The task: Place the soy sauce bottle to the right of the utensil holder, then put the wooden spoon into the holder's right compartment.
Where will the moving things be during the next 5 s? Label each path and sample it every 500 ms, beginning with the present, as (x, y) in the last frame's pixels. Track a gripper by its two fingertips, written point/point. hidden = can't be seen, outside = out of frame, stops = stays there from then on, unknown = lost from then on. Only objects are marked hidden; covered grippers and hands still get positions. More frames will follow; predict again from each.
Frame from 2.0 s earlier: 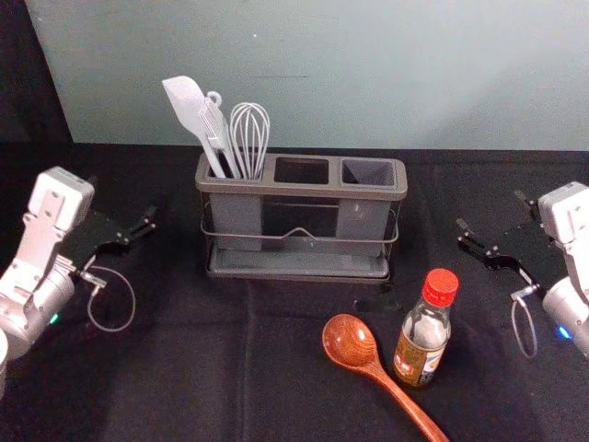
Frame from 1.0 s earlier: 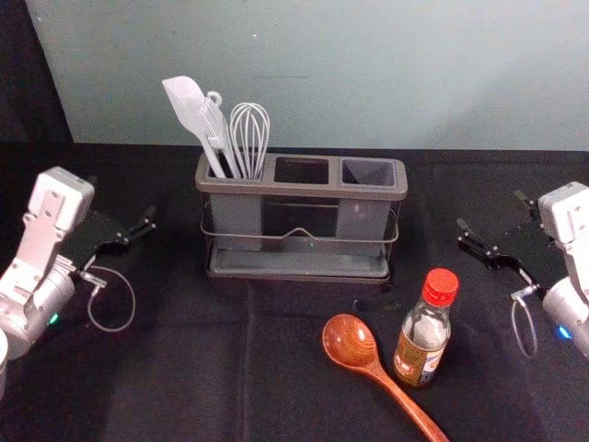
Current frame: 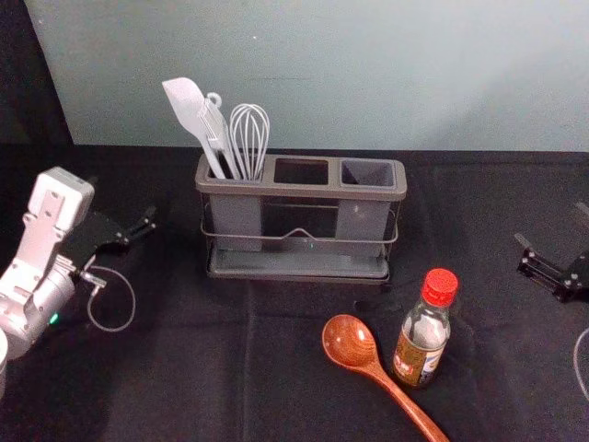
soy sauce bottle with red cap: (425, 332) (425, 332) (425, 332) (425, 332) (425, 332) (425, 332) (425, 331) (443, 313) (488, 268) (470, 240) (446, 220)
robot's right gripper: (515, 242)/(574, 212) (487, 267)/(526, 228) (431, 305)/(467, 258) (406, 313)/(444, 267) (404, 304)/(443, 258) (405, 305)/(444, 259) (416, 293)/(438, 266) (440, 269)/(456, 251) (488, 218)/(506, 202) (470, 188)/(488, 176) (442, 168)/(461, 158)

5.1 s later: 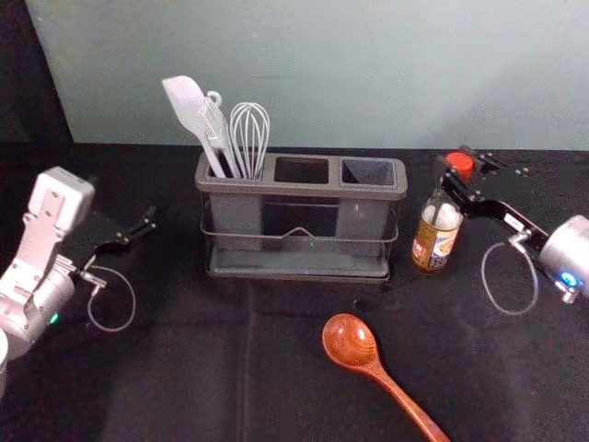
soy sauce bottle with red cap: (441, 216) (426, 208) (418, 213) stops
robot's right gripper: (439, 165)/(458, 156) (426, 155)/(444, 148) (418, 156)/(444, 146) (423, 151)/(471, 130) (434, 188)/(485, 161) (403, 263)/(450, 226) (356, 318)/(398, 279) (347, 326)/(388, 286) (342, 329)/(384, 288) (337, 340)/(381, 300) (331, 345)/(373, 305)

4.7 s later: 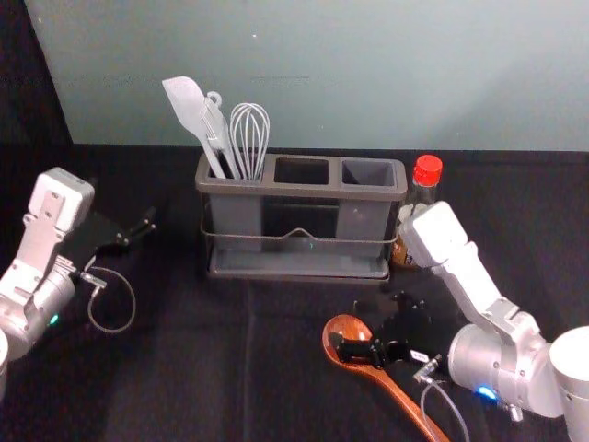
wooden spoon: (378, 373) (378, 373) (378, 373) (378, 373) (378, 373) (380, 366) (384, 355) (388, 336) (392, 318) (392, 276) (389, 217)
robot's right gripper: (334, 342)/(378, 302) (328, 347)/(370, 306) (321, 352)/(362, 311) (318, 355)/(358, 315) (320, 360)/(360, 319) (322, 358)/(356, 324) (324, 332)/(359, 296) (328, 291)/(368, 251) (336, 278)/(377, 239) (336, 278)/(376, 239) (343, 201)/(388, 164)

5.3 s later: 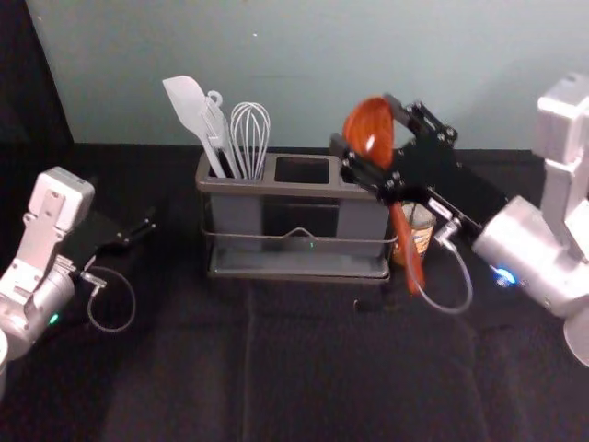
wooden spoon: (387, 181) (373, 138) (360, 95) (354, 67) (356, 83) (357, 121) (358, 144) (359, 155) (357, 166) (354, 178) (354, 178)
robot's right gripper: (333, 142)/(380, 105) (313, 99)/(358, 61) (305, 59)/(350, 21) (301, 29)/outside (306, 36)/(356, 3) (310, 82)/(356, 51) (312, 106)/(357, 75) (315, 114)/(360, 84) (319, 118)/(365, 87) (319, 117)/(374, 80) (347, 140)/(407, 111)

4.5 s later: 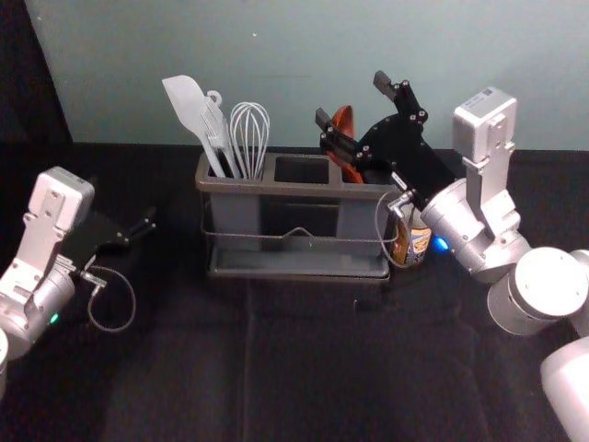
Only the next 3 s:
robot's right gripper: (319, 117)/(374, 80) (347, 140)/(407, 111) (369, 206)/(429, 178) (438, 237)/(499, 212) (469, 210)/(527, 192) (448, 204)/(503, 183) (448, 204)/(503, 183)

